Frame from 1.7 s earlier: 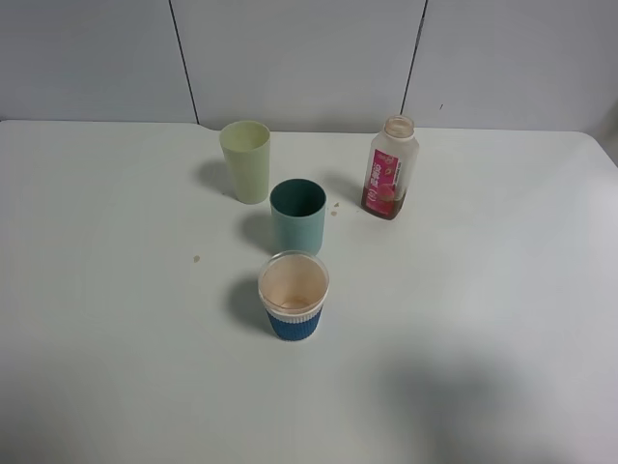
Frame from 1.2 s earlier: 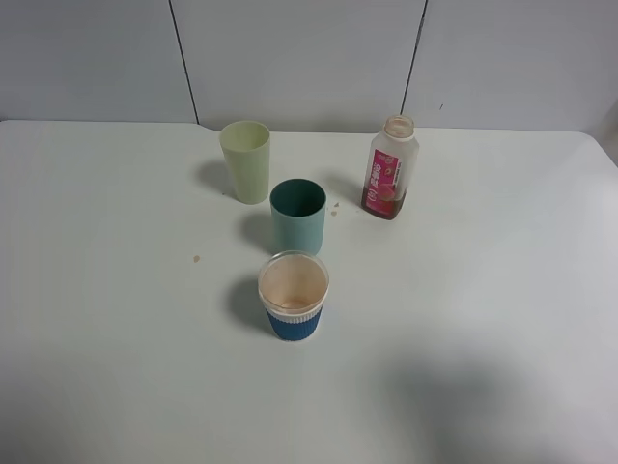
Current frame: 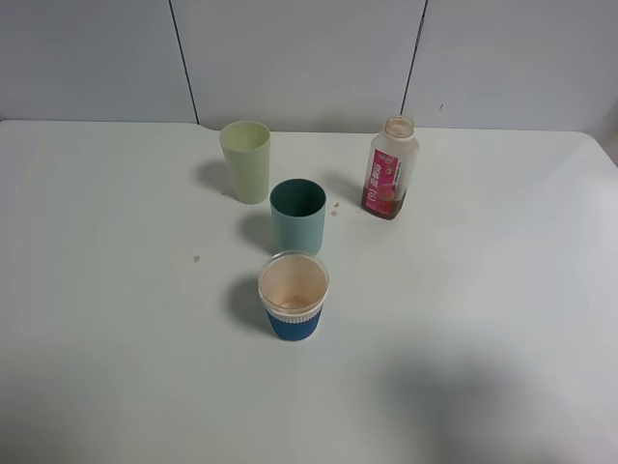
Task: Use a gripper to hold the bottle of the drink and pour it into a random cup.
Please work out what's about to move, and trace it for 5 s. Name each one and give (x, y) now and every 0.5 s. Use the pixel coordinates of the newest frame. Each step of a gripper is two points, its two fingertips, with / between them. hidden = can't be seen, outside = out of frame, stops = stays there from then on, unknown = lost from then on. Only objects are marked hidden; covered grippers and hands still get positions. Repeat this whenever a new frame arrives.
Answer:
black robot gripper: outside outside outside (537, 190)/(536, 181) (517, 192)/(515, 183) (480, 208)/(478, 199) (463, 200)/(461, 191) (448, 194)/(445, 185) (421, 194)/(429, 183) (402, 198)/(419, 179) (396, 204)/(414, 175)

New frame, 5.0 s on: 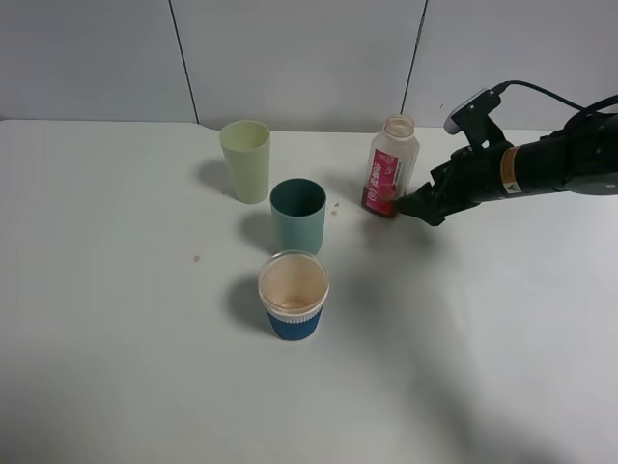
clear bottle with pink label: (390, 169) (390, 169) (390, 169) (390, 169) (390, 167) (392, 160) (389, 150) (377, 139) (369, 134) (364, 127) (362, 121)
black robot gripper: (395, 204)/(413, 175) (382, 194)/(399, 162) (378, 191)/(396, 159) (375, 188)/(393, 157) (381, 179)/(394, 160) (382, 171)/(395, 153) (379, 163)/(393, 143) (371, 157)/(386, 129) (366, 154)/(382, 116) (365, 152)/(376, 105) (362, 149)/(368, 96)

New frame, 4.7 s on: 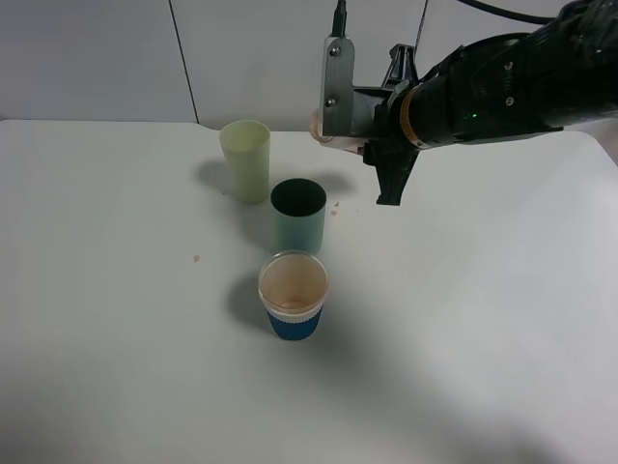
clear bottle with pink label: (364, 125) (361, 119) (360, 117) hidden hidden hidden hidden hidden (346, 120) stops
black robot gripper: (365, 152)/(374, 101) (362, 148)/(365, 94) (365, 147)/(362, 93) (369, 146)/(363, 92) (372, 148)/(366, 94) (372, 153)/(361, 100) (365, 151)/(348, 97) (359, 144)/(338, 91) (362, 143)/(333, 95) (364, 141)/(331, 95) (366, 138)/(330, 96)

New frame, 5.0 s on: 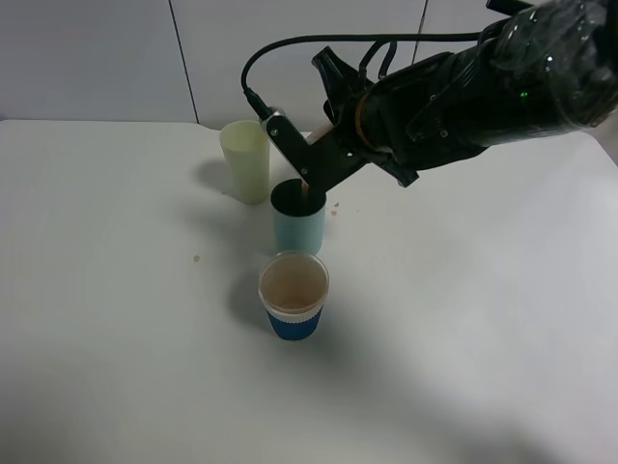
clear bottle with pink label: (346, 118) (345, 117) (340, 116) (332, 107) (320, 86) (320, 87) (318, 85) (313, 79) (315, 80) (335, 87) (365, 98)
black robot gripper: (366, 138)/(330, 96) (367, 135)/(328, 97) (364, 133)/(322, 98) (357, 122)/(314, 90) (345, 102)/(300, 70) (346, 100)/(299, 73) (345, 96)/(296, 74) (341, 88)/(289, 70) (339, 95)/(295, 65) (339, 115)/(326, 72) (339, 138)/(371, 91)

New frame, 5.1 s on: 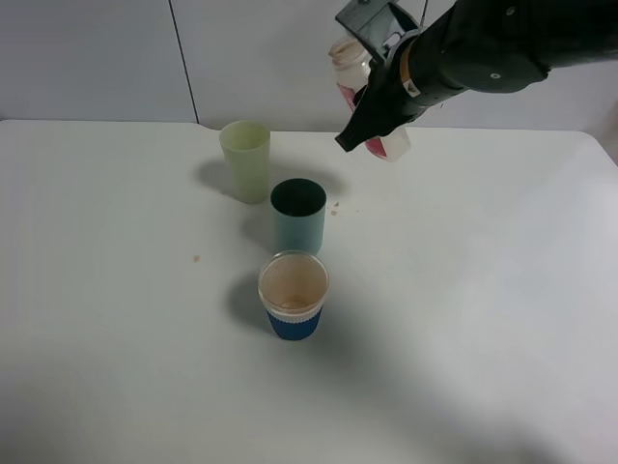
clear bottle with pink label: (370, 100) (397, 92) (401, 114) (395, 147) (391, 166) stops
black robot gripper: (339, 141)/(379, 94) (368, 114)/(402, 89) (383, 138)/(403, 110) (381, 168)/(397, 141) (379, 188)/(395, 160) (373, 192)/(402, 164) (370, 191)/(410, 166) (400, 139)/(422, 124) (438, 64)/(463, 46) outside outside

